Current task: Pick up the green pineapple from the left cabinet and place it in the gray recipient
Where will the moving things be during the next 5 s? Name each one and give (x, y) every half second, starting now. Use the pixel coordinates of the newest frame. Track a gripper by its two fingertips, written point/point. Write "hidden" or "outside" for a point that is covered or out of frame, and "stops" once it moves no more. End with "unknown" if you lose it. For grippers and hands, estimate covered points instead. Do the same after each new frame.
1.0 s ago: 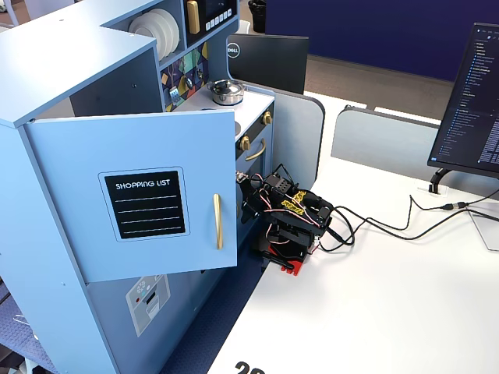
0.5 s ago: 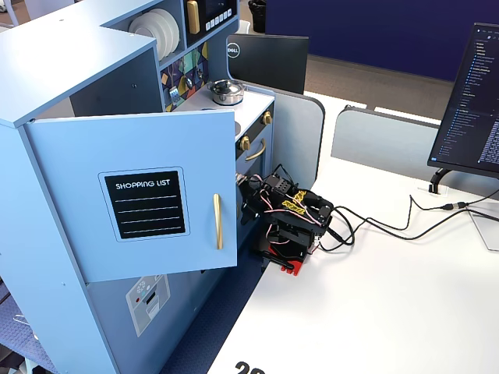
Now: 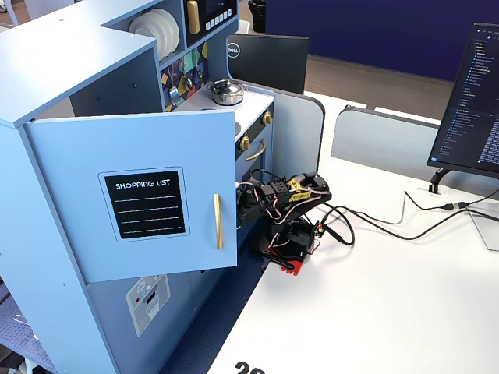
green toy pineapple: hidden hidden hidden hidden hidden hidden hidden hidden (200, 109) (180, 121) hidden
black robot gripper: (223, 231)/(221, 228) (195, 211)/(193, 200) (179, 207)/(176, 188) (167, 206)/(164, 187) (155, 207)/(154, 192) (161, 200)/(160, 190) (196, 179)/(198, 168) (199, 145)/(204, 135) (196, 120)/(204, 112) (177, 130)/(187, 120) (192, 139)/(204, 125)

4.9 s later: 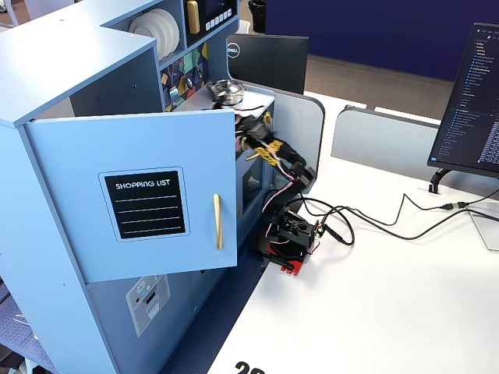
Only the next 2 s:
black robot gripper: (182, 129)/(195, 114) (226, 180)/(233, 170) (237, 220)/(240, 217) (239, 222)/(241, 219) (241, 223)/(243, 221)

